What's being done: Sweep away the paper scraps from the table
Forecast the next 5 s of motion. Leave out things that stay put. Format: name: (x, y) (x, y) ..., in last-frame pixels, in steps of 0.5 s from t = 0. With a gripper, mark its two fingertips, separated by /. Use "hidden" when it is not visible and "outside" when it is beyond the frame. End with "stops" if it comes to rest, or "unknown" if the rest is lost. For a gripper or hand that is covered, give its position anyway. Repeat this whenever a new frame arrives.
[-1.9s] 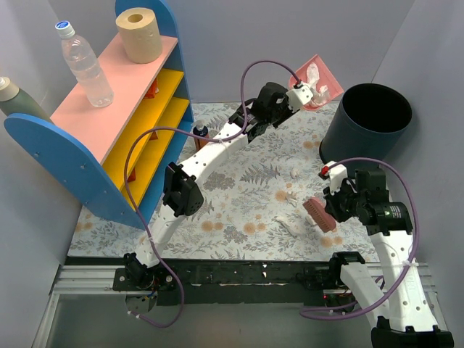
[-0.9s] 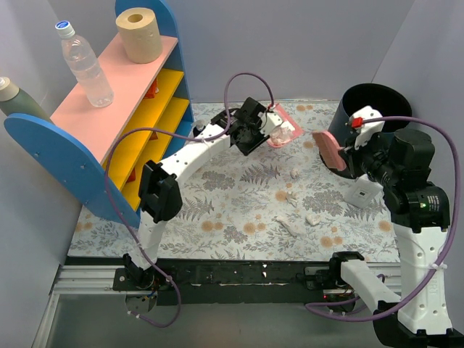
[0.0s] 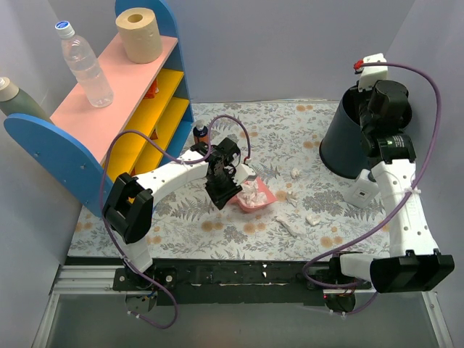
pink dustpan: (252, 194) (252, 196) (254, 195) (254, 194) (254, 194) (254, 194) (256, 166) (264, 127) (272, 96) (275, 76) (282, 68)
pink hand brush: hidden hidden (342, 109) (323, 111) (299, 111) (307, 99) (310, 121) (309, 156) (304, 181) (298, 196) (296, 202)
dark waste bin: (365, 130) (365, 130) (358, 129) (336, 127) (310, 124) (304, 124) stops
long white paper scrap: (249, 190) (250, 192) (252, 191) (252, 189) (252, 189) (252, 189) (253, 163) (259, 126) (267, 92) (271, 70) (283, 63)
crumpled white paper scrap: (255, 199) (256, 202) (257, 200) (258, 200) (258, 199) (258, 199) (260, 172) (267, 135) (275, 105) (279, 87) (284, 77)
robot's left gripper: (219, 203)/(222, 209) (219, 205)/(222, 210) (220, 204)/(222, 209) (221, 202)/(224, 208) (221, 202)/(224, 208) (221, 202)/(224, 208) (219, 188)/(222, 194) (229, 144)/(233, 150) (237, 122)/(241, 128) (241, 102)/(247, 107) (245, 93)/(251, 99)
robot's right gripper: (370, 94)/(373, 94) (367, 110)/(368, 109) (344, 114)/(346, 113) (326, 114)/(328, 114) (300, 113)/(301, 113) (312, 97)/(313, 96) (335, 103)/(337, 102) (323, 161)/(325, 160) (316, 181)/(318, 180) (311, 194)/(312, 193) (308, 196)/(309, 196)

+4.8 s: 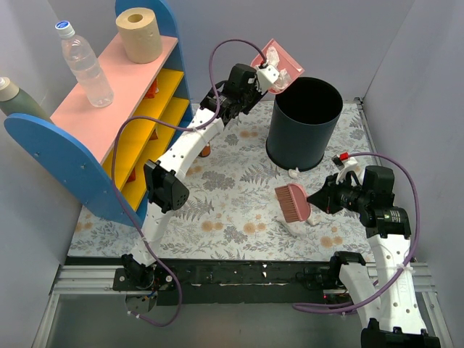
pink dustpan: (276, 68) (294, 67) (301, 67) (299, 65) (296, 56) (294, 48) (268, 90) (247, 155) (244, 204) (245, 208) (247, 209)
pink hand brush: (296, 202) (296, 201) (297, 200) (297, 199) (297, 199) (297, 199) (297, 191) (302, 177) (318, 167) (322, 169) (324, 174)
long white paper scrap: (273, 60) (300, 67) (311, 72) (312, 75) hidden hidden hidden hidden hidden hidden hidden
crumpled white paper scrap: (282, 79) (289, 74) (292, 71) (293, 71) hidden hidden hidden hidden hidden hidden hidden
robot's left gripper: (245, 96)/(250, 101) (253, 83)/(258, 89) (265, 80)/(267, 87) (264, 72)/(265, 79) (258, 67)/(259, 73) (255, 63)/(258, 69) (222, 73)/(228, 80) (207, 185)/(210, 192) (205, 218)/(207, 224) (213, 215)/(216, 225) (217, 217)/(219, 224)
robot's right gripper: (309, 197)/(310, 197) (309, 196)/(310, 196) (310, 196)/(311, 195) (310, 195)/(311, 195) (310, 194)/(311, 194) (311, 194)/(312, 194) (309, 189)/(310, 189) (314, 173)/(315, 172) (329, 162)/(330, 161) (330, 164)/(332, 163) (329, 167)/(331, 166)

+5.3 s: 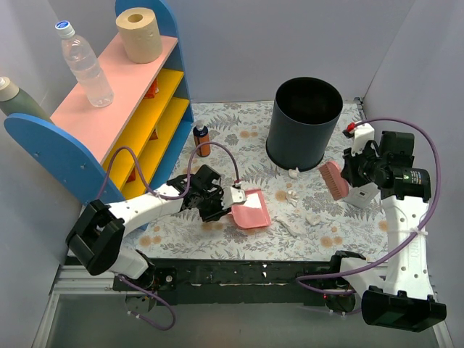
pink dustpan: (249, 210) (239, 220) (255, 215) (254, 205) (251, 199) (258, 195) (260, 193) (259, 193) (258, 184) (261, 141) (268, 95)
pink hand brush: (336, 180) (337, 210) (298, 206) (291, 175) (298, 169) (292, 166) (301, 166) (277, 164) (296, 166) (318, 185) (322, 191)
long twisted paper scrap: (288, 226) (288, 226) (281, 227) (262, 215) (255, 208) (257, 202) (257, 199) (255, 199) (255, 191) (258, 151) (270, 104)
small white paper scrap: (294, 173) (294, 173) (294, 173) (290, 189) (286, 193) (267, 192) (258, 193) (257, 191) (257, 183) (257, 145) (267, 109)
small white paper scrap: (291, 197) (291, 197) hidden (241, 209) (246, 206) (251, 200) (252, 198) (249, 198) (250, 190) (254, 153) (263, 113)
small white paper scrap: (312, 220) (312, 220) (289, 221) (267, 206) (260, 199) (261, 202) (259, 203) (259, 202) (260, 194) (262, 156) (269, 114)
robot's left gripper: (217, 213)/(219, 220) (208, 218)/(208, 224) (222, 218)/(222, 224) (224, 210)/(226, 216) (220, 203)/(222, 209) (230, 198)/(232, 204) (228, 199)/(230, 205) (227, 198)/(229, 204) (227, 194)/(229, 200) (226, 157)/(229, 163) (230, 108)/(234, 115)
robot's right gripper: (343, 173)/(345, 173) (341, 201)/(343, 200) (304, 196)/(305, 195) (295, 162)/(296, 161) (299, 174)/(300, 173) (284, 163)/(285, 162) (307, 165)/(308, 164) (282, 158)/(283, 156) (304, 158)/(306, 157) (322, 180)/(324, 179) (329, 186)/(330, 185)

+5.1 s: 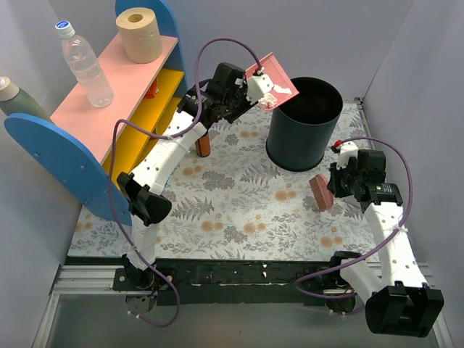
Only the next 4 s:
pink dustpan: (270, 83) (283, 61) (291, 55) (293, 53) (274, 58) (243, 115) (237, 184) (241, 188) (242, 184)
pink hand brush: (323, 192) (324, 191) (324, 191) (324, 191) (324, 188) (323, 179) (321, 173) hidden hidden
long twisted paper scrap: (273, 91) (275, 72) (281, 78) (285, 98) hidden hidden hidden hidden hidden
small white paper scrap: (269, 99) (278, 69) (285, 80) (291, 109) hidden hidden hidden hidden hidden
small white paper scrap: (265, 102) (273, 78) (285, 91) (294, 118) hidden hidden hidden hidden hidden
small white paper scrap: (270, 103) (280, 76) (285, 84) (286, 106) hidden hidden hidden hidden hidden
robot's left gripper: (233, 104)/(237, 111) (248, 76)/(252, 82) (264, 59)/(263, 66) (263, 40)/(262, 45) (235, 64)/(238, 71) (208, 141)/(211, 148) (203, 200)/(206, 205) (213, 200)/(216, 204) (209, 194)/(218, 205)
robot's right gripper: (330, 186)/(331, 185) (333, 185)/(334, 185) (332, 185)/(333, 185) (332, 185)/(334, 185) (331, 185)/(333, 185) (334, 170)/(335, 170) (323, 172)/(324, 171) (328, 179)/(329, 177) (317, 198)/(324, 179)

